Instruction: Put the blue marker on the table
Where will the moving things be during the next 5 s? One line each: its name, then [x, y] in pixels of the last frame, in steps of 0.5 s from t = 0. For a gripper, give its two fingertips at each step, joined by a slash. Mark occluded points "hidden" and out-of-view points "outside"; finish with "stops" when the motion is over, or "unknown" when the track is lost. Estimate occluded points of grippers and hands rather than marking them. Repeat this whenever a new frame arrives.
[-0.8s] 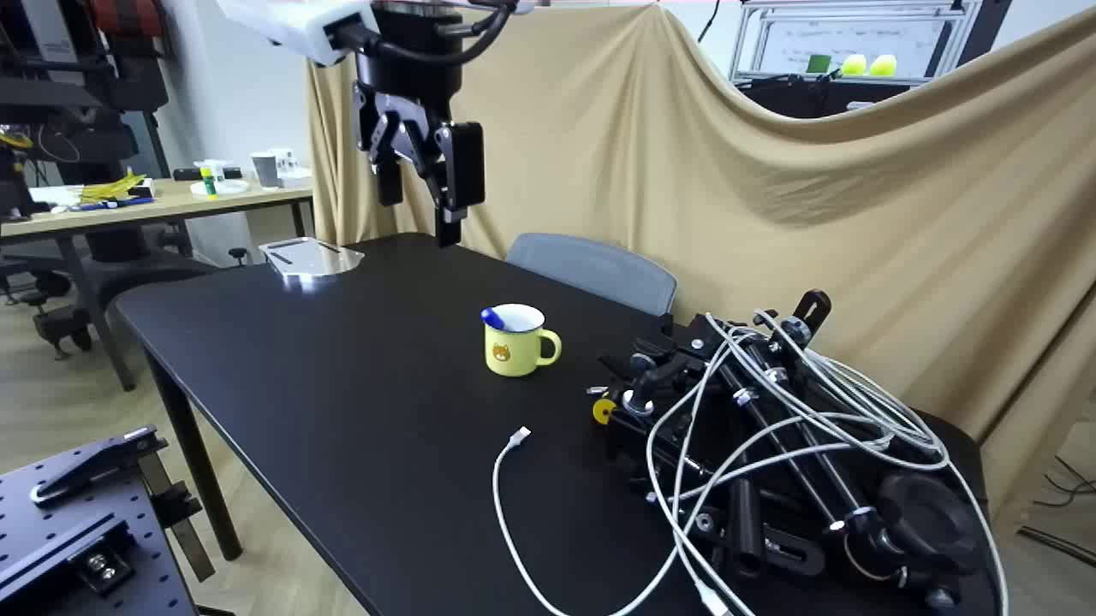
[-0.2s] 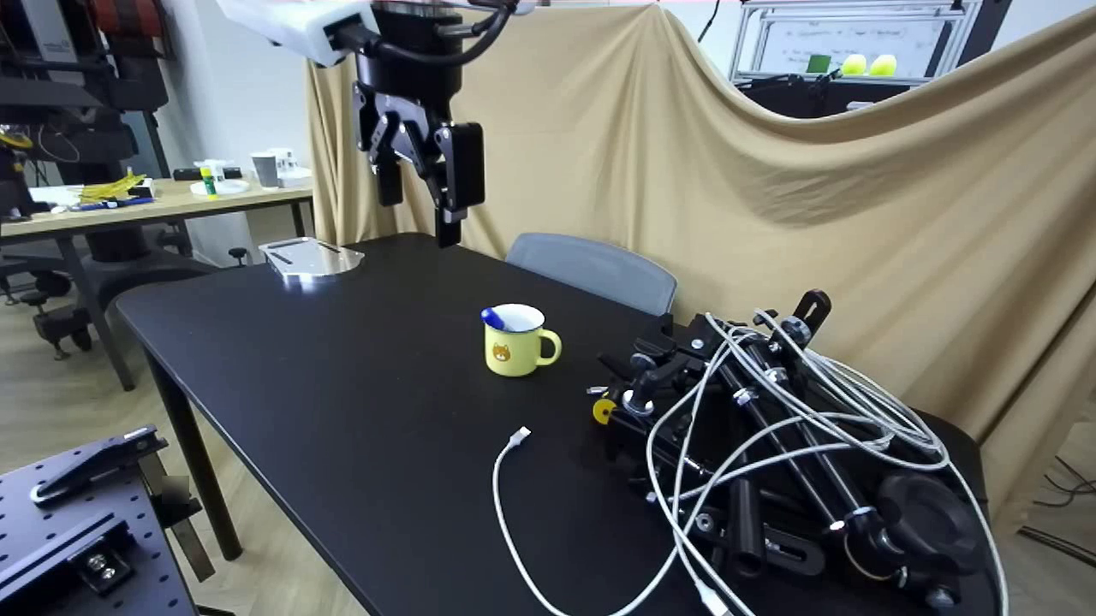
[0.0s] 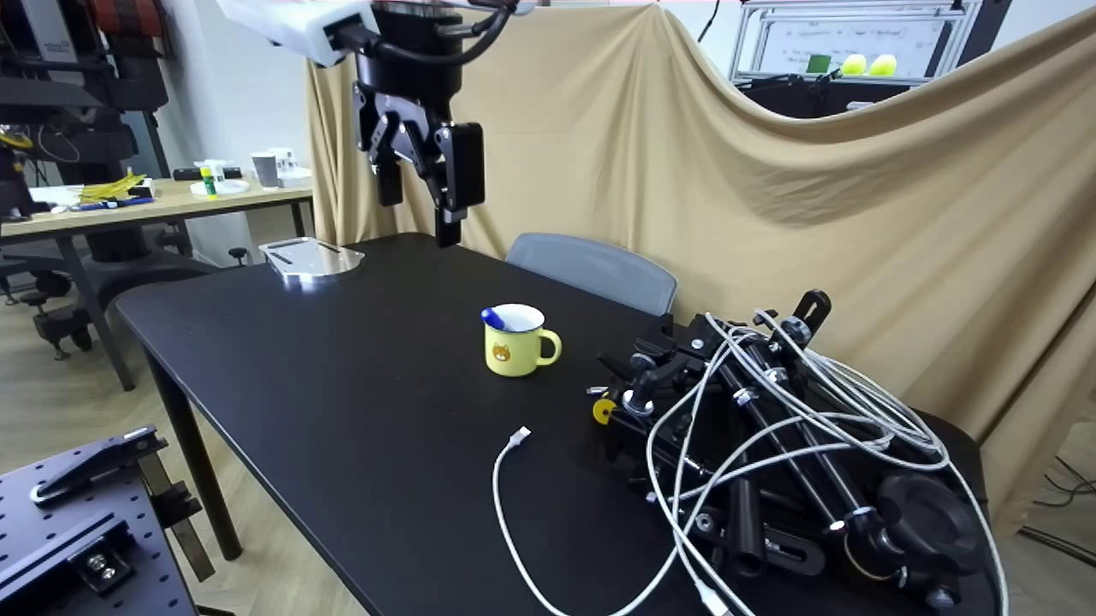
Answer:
blue marker: [509, 335] [509, 335] [509, 335] [509, 335] [509, 335] [509, 335] [509, 335] [512, 335] [512, 329] [491, 315] [468, 300]
robot gripper: [391, 204]/[449, 245] [401, 210]/[457, 250] [450, 228]/[509, 260] [450, 251]/[506, 280] [449, 274]/[503, 301] [451, 294]/[503, 318] [471, 307]/[502, 322] [489, 314]/[500, 320] [490, 309]/[500, 314] [469, 296]/[479, 301] [444, 282]/[455, 287]

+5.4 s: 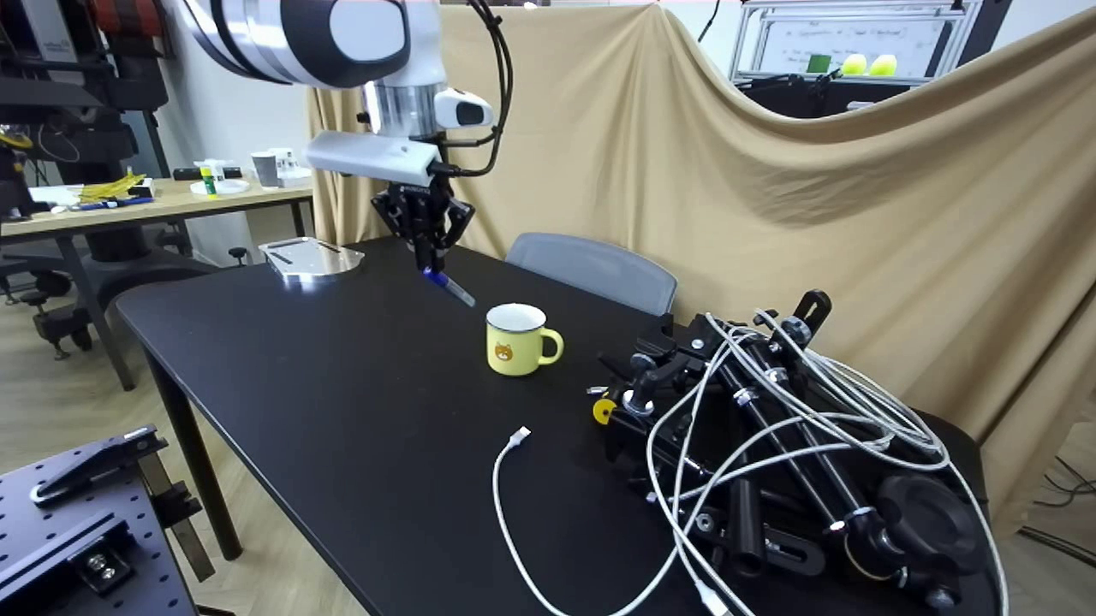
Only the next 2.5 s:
blue marker: [449, 287] [448, 308] [447, 329] [452, 345] [457, 361] [461, 371]
robot gripper: [425, 270]/[435, 275] [425, 294]/[435, 299] [425, 318]/[435, 323] [415, 325]/[443, 336] [405, 332]/[452, 348] [399, 337]/[457, 356]

